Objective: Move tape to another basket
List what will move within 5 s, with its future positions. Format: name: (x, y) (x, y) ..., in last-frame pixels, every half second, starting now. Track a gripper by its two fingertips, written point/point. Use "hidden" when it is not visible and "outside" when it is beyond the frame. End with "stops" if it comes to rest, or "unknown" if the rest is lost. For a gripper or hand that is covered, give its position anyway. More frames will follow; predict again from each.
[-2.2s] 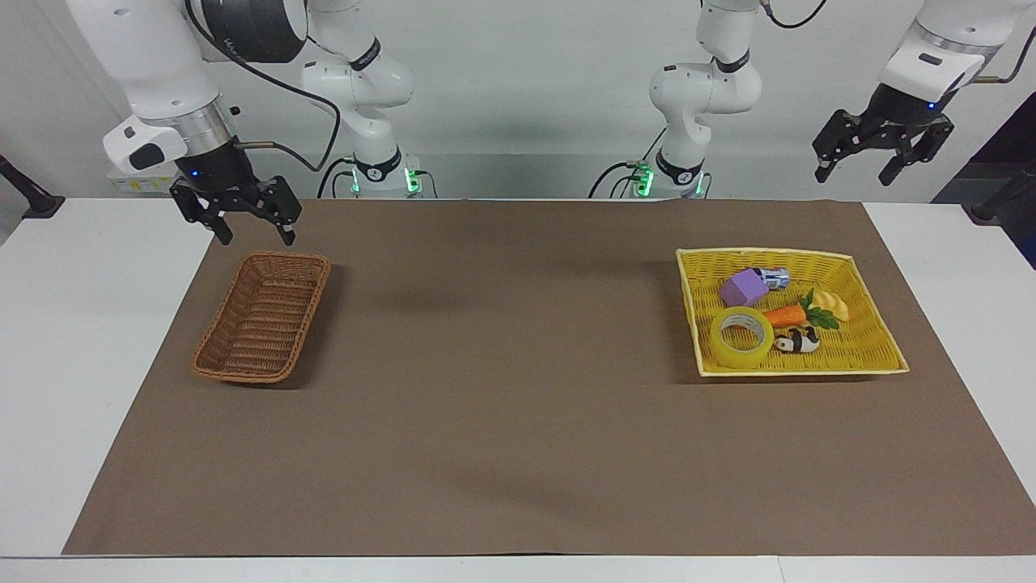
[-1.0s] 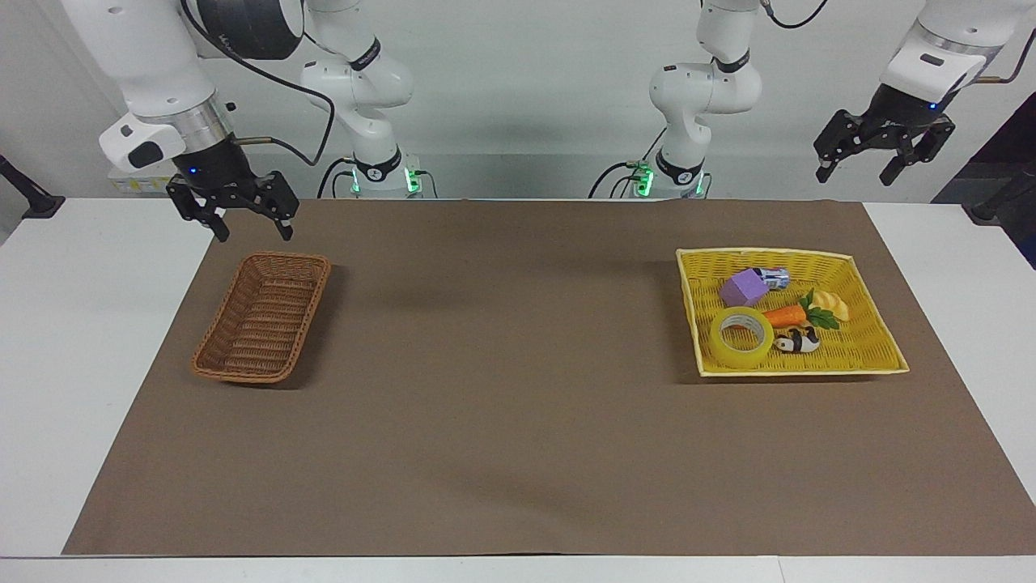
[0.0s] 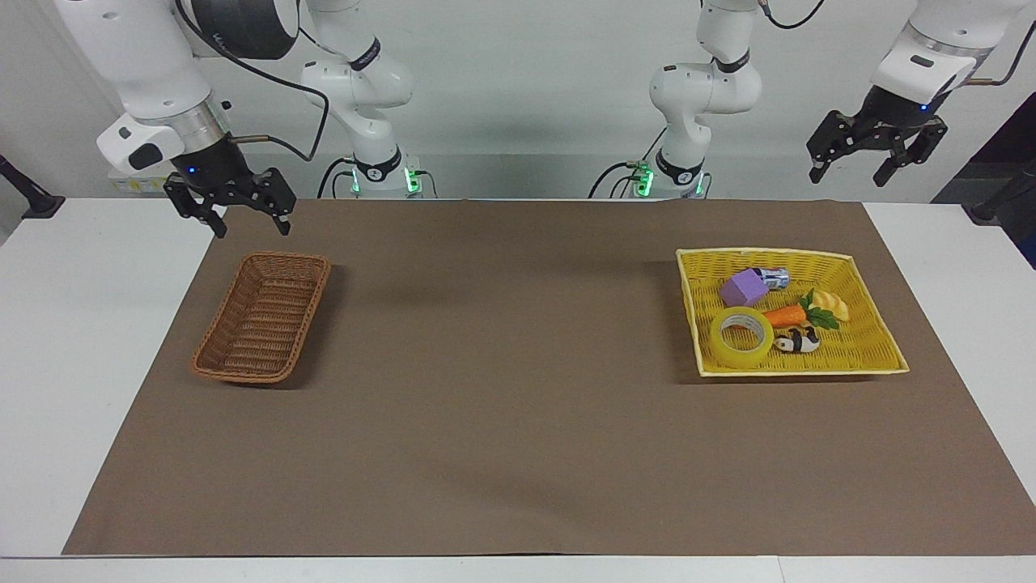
yellow tape roll: (741, 337) (741, 337) (741, 337) (741, 337) (741, 338) (749, 340) (729, 329) (654, 305) (590, 292) (558, 288) (524, 282)
robot's left gripper: (816, 189)/(875, 191) (779, 251)/(834, 255) (756, 303)/(806, 306) (749, 341)/(794, 342) (761, 345)/(772, 345) (774, 337)/(785, 337) (726, 317)/(738, 318) (637, 302)/(649, 303) (573, 293)/(584, 294) (546, 283)/(557, 284) (544, 286)/(554, 287)
robot's right gripper: (227, 233)/(286, 230) (240, 232)/(299, 229) (283, 240)/(337, 231) (300, 244)/(352, 234) (301, 244)/(353, 235) (308, 245)/(360, 235) (324, 247)/(374, 235) (385, 261)/(426, 242) (460, 276)/(495, 257) (484, 298)/(514, 284) (495, 293)/(525, 279)

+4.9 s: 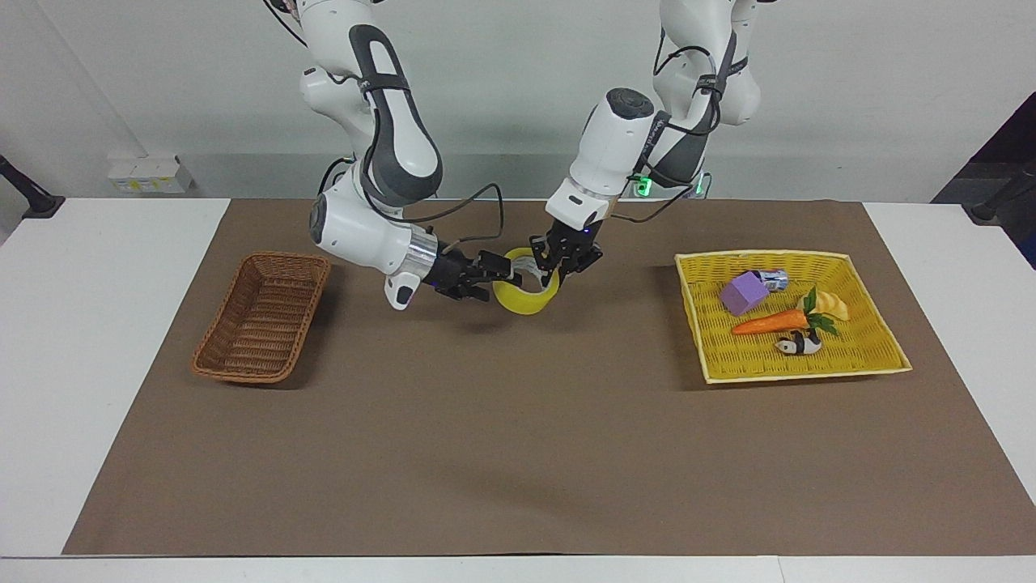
yellow tape roll: (524, 282) (524, 282) (524, 283) (523, 281) (522, 280) (513, 283) (469, 291) (403, 285) (354, 283) (281, 284) (263, 288)
robot's left gripper: (544, 286)/(554, 287) (544, 287)/(554, 288) (543, 287)/(553, 288) (536, 285)/(572, 288) (590, 283)/(635, 287) (690, 281)/(741, 282) (784, 231)/(843, 235) (819, 198)/(880, 202) (828, 198)/(889, 200) stops
robot's right gripper: (491, 296)/(521, 281) (508, 290)/(527, 280) (517, 288)/(520, 286) (517, 288)/(517, 288) (517, 288)/(517, 288) (500, 294)/(500, 294) (456, 299)/(456, 299) (394, 291)/(394, 291) (308, 291)/(308, 291) (248, 287)/(248, 287) (256, 292)/(259, 292)

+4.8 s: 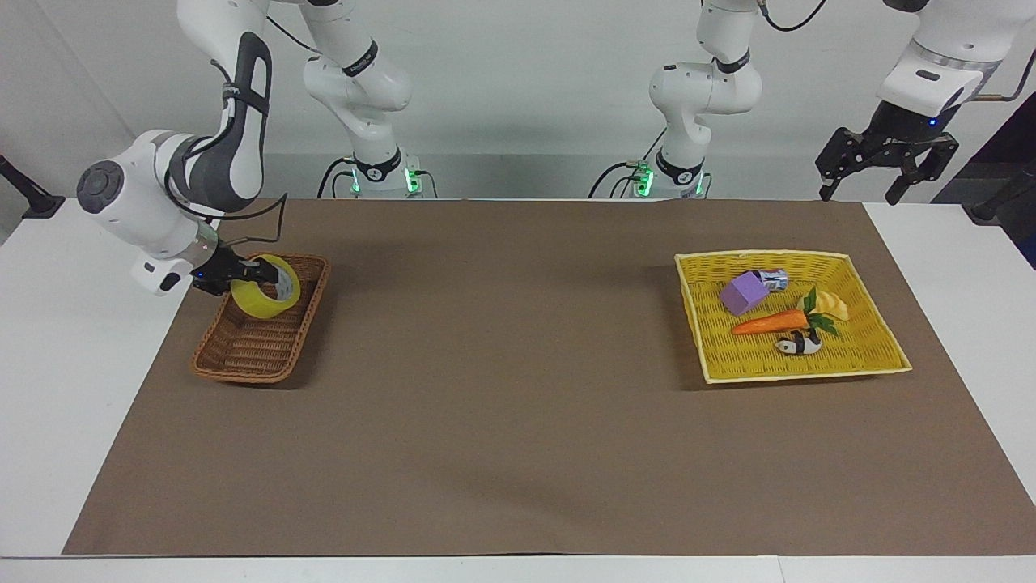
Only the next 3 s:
robot's right gripper: (256, 291)/(256, 291) (244, 296)/(266, 292) (229, 298)/(272, 290) (227, 312)/(279, 301) (248, 289)/(302, 286) (247, 252)/(303, 252) (235, 233)/(291, 234)

